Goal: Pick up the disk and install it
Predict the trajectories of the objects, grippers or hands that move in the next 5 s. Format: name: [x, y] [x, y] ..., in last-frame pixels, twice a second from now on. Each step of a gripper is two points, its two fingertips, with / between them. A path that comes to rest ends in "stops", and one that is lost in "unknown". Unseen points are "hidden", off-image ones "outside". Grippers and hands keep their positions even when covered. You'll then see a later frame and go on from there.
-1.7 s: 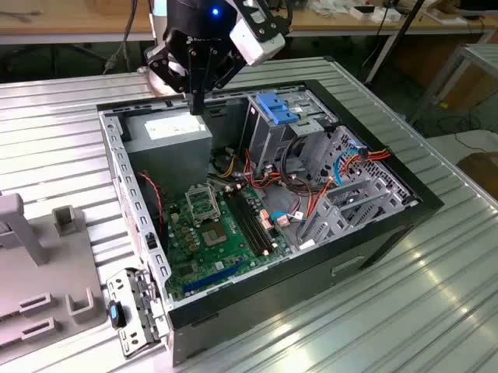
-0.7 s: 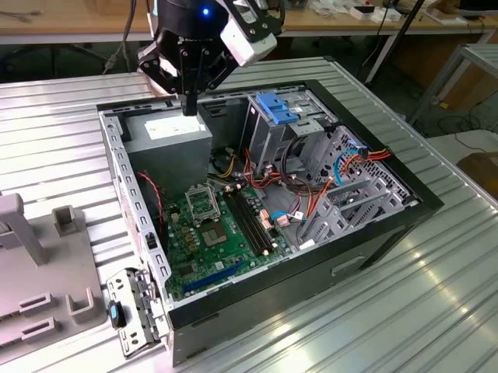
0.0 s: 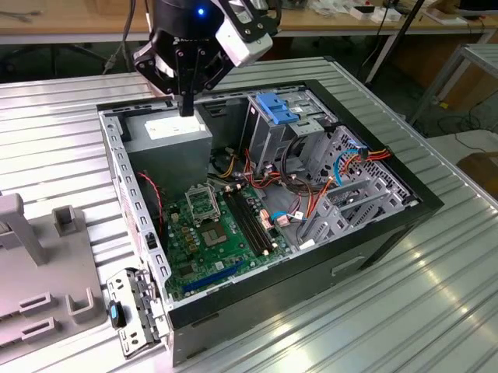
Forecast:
gripper: [188, 112]/[188, 112] [186, 113]/[186, 113] [184, 113]/[183, 113] [180, 114]/[179, 114] [178, 114]/[177, 114] [175, 114]/[174, 114] [172, 115]/[172, 115] [170, 115]/[170, 115] [168, 116]/[167, 116] [165, 116]/[165, 116] [163, 116]/[163, 116]

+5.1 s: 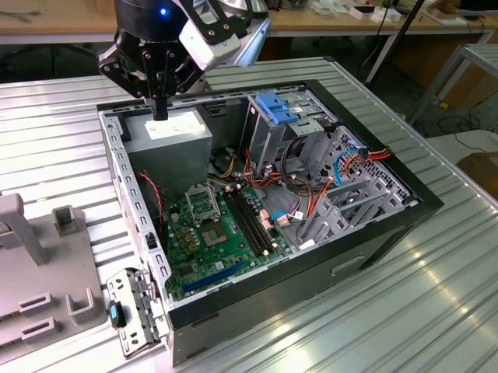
gripper: [163, 116]/[162, 116] [160, 117]/[160, 117] [157, 117]/[157, 117] [155, 118]/[154, 118] [151, 118]/[151, 118] [148, 119]/[147, 119] [144, 119]/[144, 119] [140, 120]/[140, 120] [137, 120]/[136, 120] [134, 121]/[133, 121] [128, 122]/[128, 122]

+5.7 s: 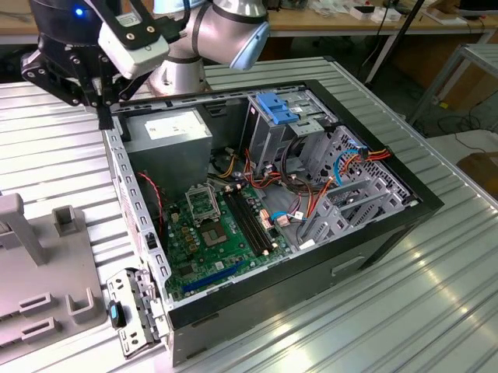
gripper: [107, 125]/[106, 125] [91, 127]/[91, 127] [80, 129]/[80, 129] [71, 130]/[71, 131] [58, 132]/[58, 133] [45, 135]/[44, 135] [32, 136]/[32, 137] [13, 139]/[12, 139] outside outside outside

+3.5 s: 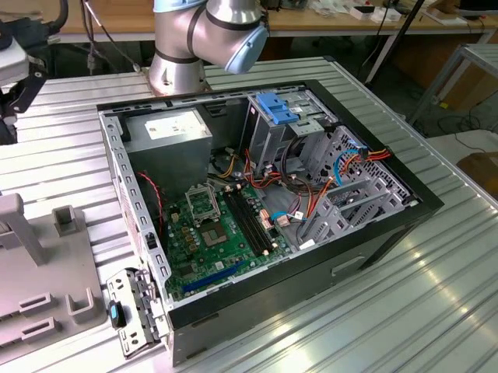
gripper: [13, 139]/[12, 139] outside outside outside outside outside outside stops

